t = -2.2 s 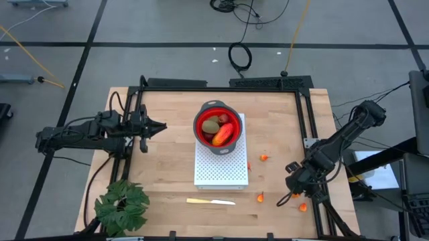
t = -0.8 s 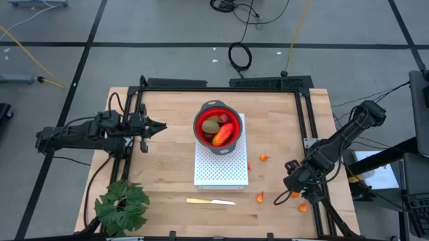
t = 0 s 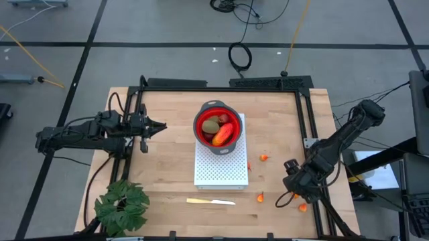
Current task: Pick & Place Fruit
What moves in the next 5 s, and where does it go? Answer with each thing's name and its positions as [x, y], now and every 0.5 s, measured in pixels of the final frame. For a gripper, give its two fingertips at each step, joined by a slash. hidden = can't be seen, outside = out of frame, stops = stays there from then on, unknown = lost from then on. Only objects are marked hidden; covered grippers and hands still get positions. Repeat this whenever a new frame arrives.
small orange fruit: [295, 193] hidden hidden hidden hidden hidden [261, 183] [250, 163] [252, 156] [252, 156] [252, 151]
robot's right gripper: [299, 195]/[291, 183] [299, 198]/[293, 187] [299, 197]/[294, 186] [297, 197]/[292, 186] [295, 194]/[293, 187] [284, 201]/[284, 195] [254, 190]/[255, 187] [247, 168]/[247, 165] [251, 159]/[248, 155] [249, 162]/[248, 154] [249, 162]/[249, 152]

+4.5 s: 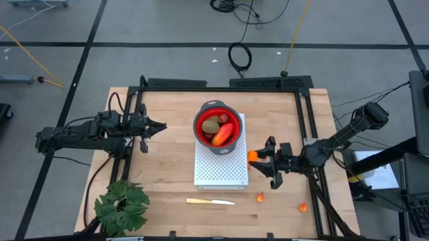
small orange fruit: [252, 156] [252, 151] [251, 144] [244, 130] [235, 124] [229, 125] [228, 130] [228, 135] [227, 137] stops
robot's right gripper: [249, 162]/[248, 154] [249, 162]/[249, 152] [246, 147]/[247, 139] [238, 137]/[239, 130] [231, 128]/[233, 121] [226, 130]/[228, 123] [225, 133]/[228, 127] [227, 140]/[229, 133] [227, 139]/[229, 131] [228, 139]/[230, 130] [240, 142]/[240, 139]

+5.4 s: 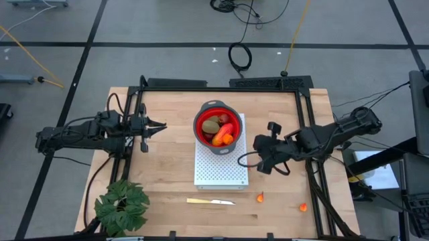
robot's right gripper: [254, 147]/[254, 146] [265, 159]/[265, 158] [270, 159]/[270, 158] [272, 156]/[273, 152] [270, 164]/[272, 153] [268, 161]/[270, 151] [269, 163]/[270, 153] [267, 161]/[267, 155] [268, 159]/[268, 158] [272, 161]/[272, 161] [270, 151]/[270, 151]

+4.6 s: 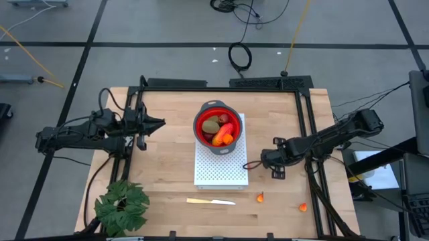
small red-orange pear: hidden hidden [256, 128] [242, 107] [239, 102] [235, 110] [231, 117] [228, 121] [225, 118] [225, 116] [225, 114]
robot's left gripper: [166, 121]/[166, 123] [164, 118]/[164, 120] [165, 114]/[164, 115] [178, 107]/[177, 112] [196, 108]/[194, 118] [217, 116]/[216, 125] [226, 115]/[225, 122] [228, 114]/[227, 121] [227, 117]/[227, 124] [227, 113]/[226, 119] [226, 114]/[226, 119]
robot's right gripper: [273, 161]/[273, 161] [270, 148]/[271, 148] [262, 126]/[262, 126] [247, 102]/[247, 102] [245, 96]/[245, 96] [244, 102]/[244, 102] [236, 111]/[236, 111] [232, 115]/[232, 115] [229, 109]/[229, 109] stops

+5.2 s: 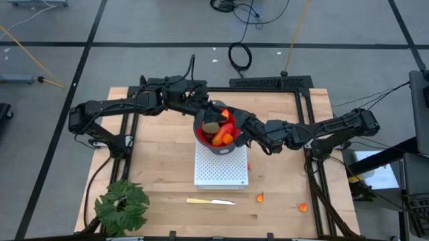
small red-orange pear: [225, 114] [225, 114] [225, 115] [224, 113] [223, 114] [218, 128] [214, 136] [210, 135] [207, 132] [210, 137] [210, 139]
robot's left gripper: [226, 115]/[226, 118] [226, 115]/[226, 118] [226, 116]/[226, 119] [225, 114]/[225, 117] [224, 115]/[224, 119] [222, 131]/[221, 136] [213, 132]/[212, 138] [211, 132]/[210, 138] [208, 129]/[207, 136] [210, 135]/[209, 141] [210, 135]/[209, 141]
robot's right gripper: [229, 107]/[229, 107] [228, 108]/[228, 107] [228, 109]/[228, 106] [235, 103]/[236, 99] [249, 95]/[250, 93] [257, 97]/[257, 97] [258, 102]/[258, 102] stops

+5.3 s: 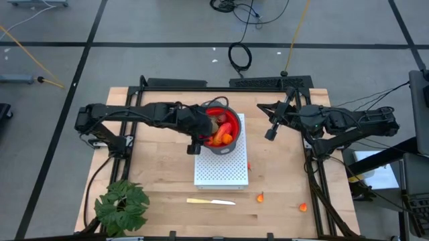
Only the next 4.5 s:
robot's left gripper: [212, 130]/[210, 140] [201, 121]/[201, 129] [199, 120]/[199, 121] [200, 124]/[200, 125] [189, 125]/[189, 125] [178, 123]/[178, 124] stops
robot's right gripper: [258, 104]/[258, 104] [256, 125]/[256, 125] [263, 146]/[263, 146] [262, 165]/[262, 165] [259, 169]/[259, 169] [253, 169]/[254, 163] [250, 172]/[252, 162] [245, 169]/[248, 159] [244, 170]/[247, 160] [246, 167]/[247, 162]

